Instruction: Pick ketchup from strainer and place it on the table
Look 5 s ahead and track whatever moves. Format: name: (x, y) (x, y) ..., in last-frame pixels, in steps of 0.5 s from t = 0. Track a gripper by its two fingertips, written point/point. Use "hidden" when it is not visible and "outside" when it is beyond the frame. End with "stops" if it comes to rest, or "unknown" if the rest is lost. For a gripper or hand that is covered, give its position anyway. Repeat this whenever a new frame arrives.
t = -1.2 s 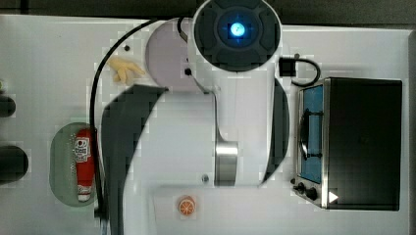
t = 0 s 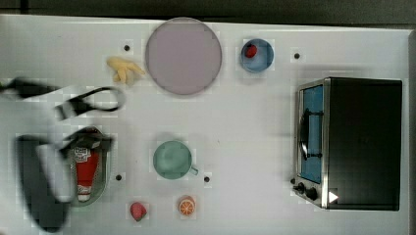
red ketchup bottle: (86, 162) (86, 162) (86, 162) (86, 162) hidden hidden (52, 154) (74, 134) (153, 117) hidden hidden
gripper: (98, 142)/(58, 132) (54, 165)/(17, 167) (69, 148)/(35, 149) (91, 150)/(62, 150) (98, 152)/(76, 150) (90, 158)/(71, 156) (60, 150)/(36, 145) (73, 136)/(46, 132) (169, 101)/(147, 93) (252, 107)/(233, 94) (244, 129)/(226, 119)

